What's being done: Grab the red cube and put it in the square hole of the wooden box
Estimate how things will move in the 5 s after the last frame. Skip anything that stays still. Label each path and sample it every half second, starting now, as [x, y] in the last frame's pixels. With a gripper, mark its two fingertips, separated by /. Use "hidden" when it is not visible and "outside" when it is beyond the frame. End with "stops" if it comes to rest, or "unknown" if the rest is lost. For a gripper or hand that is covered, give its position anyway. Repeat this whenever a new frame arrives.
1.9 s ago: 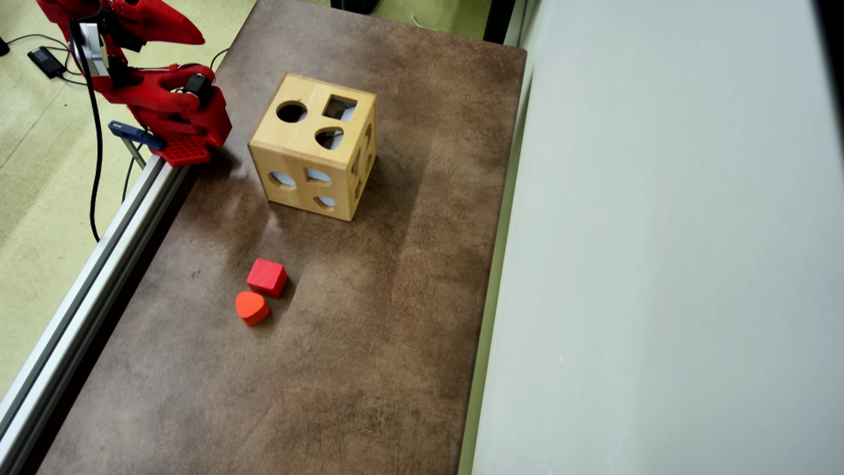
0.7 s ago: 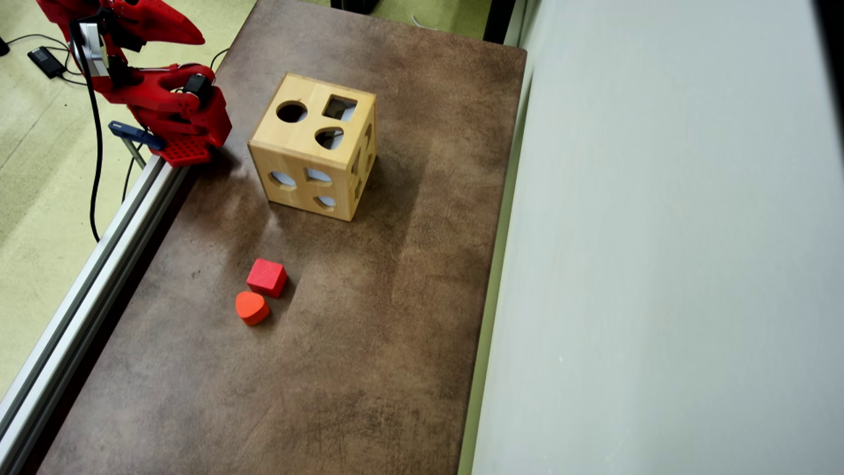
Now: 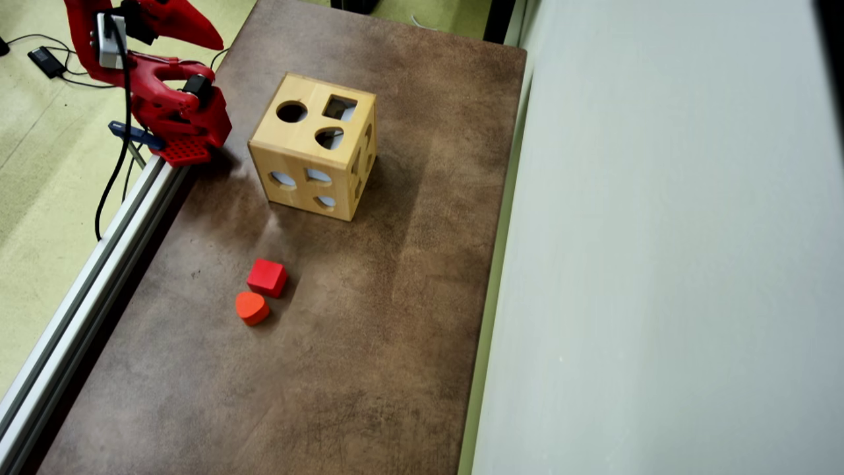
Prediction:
gripper: [235, 47]/[234, 47] [234, 98]/[234, 98] [230, 186]/[229, 186] [237, 230]/[229, 239] [243, 255]/[224, 277] [245, 259]/[228, 281] [254, 256]/[238, 278] [256, 260]/[241, 283] [257, 263]/[242, 285] [258, 264]/[243, 287] [252, 269]/[236, 291]

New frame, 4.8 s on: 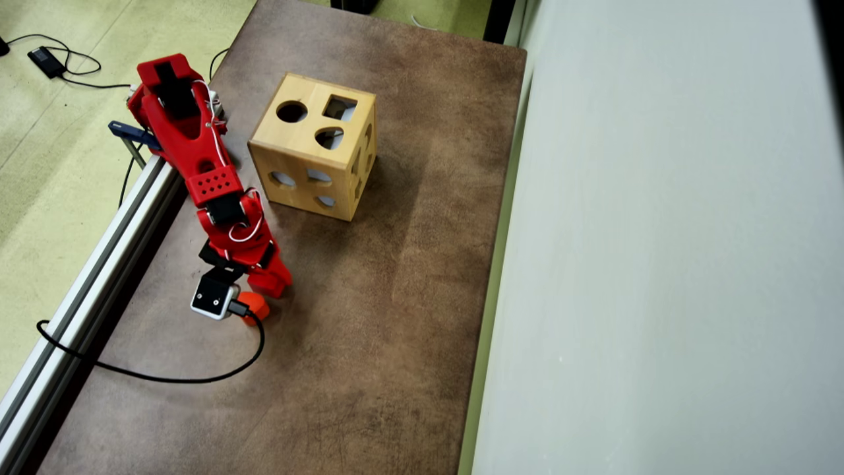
red cube: [266, 277] [266, 277] [266, 277] [266, 277] [266, 277] [266, 278] [263, 273] [294, 203] [334, 116] [332, 110] [330, 103]
gripper: [255, 268]/[240, 290] [252, 269]/[236, 291] [253, 270]/[237, 292] [254, 272]/[238, 294] [258, 270]/[242, 293] [258, 270]/[247, 286] [257, 271]/[243, 285] [270, 187]/[253, 200] [324, 114]/[313, 130] [313, 82]/[305, 98] [314, 92]/[304, 107]

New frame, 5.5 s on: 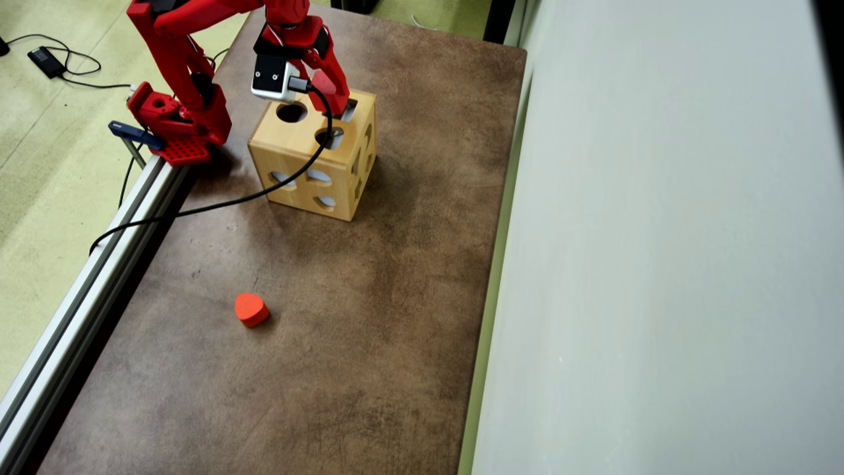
gripper: [319, 91]/[310, 106] [323, 97]/[313, 111] [328, 92]/[320, 107] [328, 92]/[320, 107] [328, 95]/[320, 110] [325, 101]/[317, 115] [325, 103]/[316, 117] [324, 100]/[315, 114] [317, 102]/[308, 117] [313, 104]/[300, 126] [308, 93]/[289, 125]

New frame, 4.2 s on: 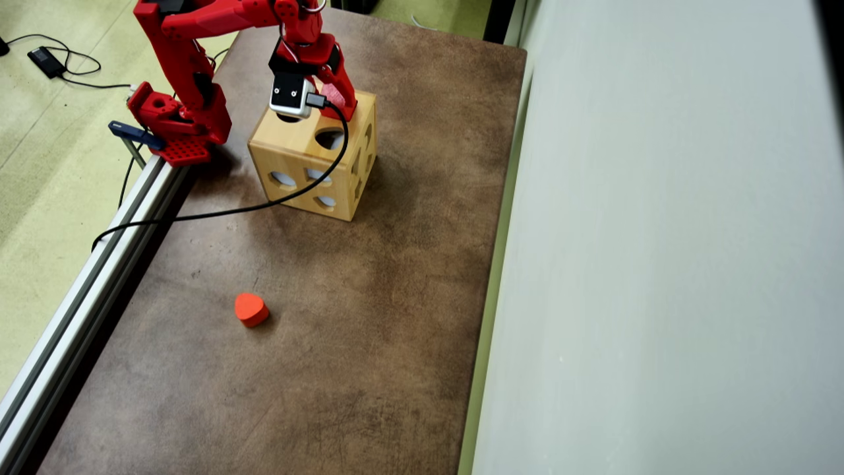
gripper: [316, 103]/[307, 118] [308, 105]/[290, 135] [302, 77]/[283, 111] [276, 44]/[274, 52] [244, 35]/[244, 35] [223, 40]/[223, 40] stops

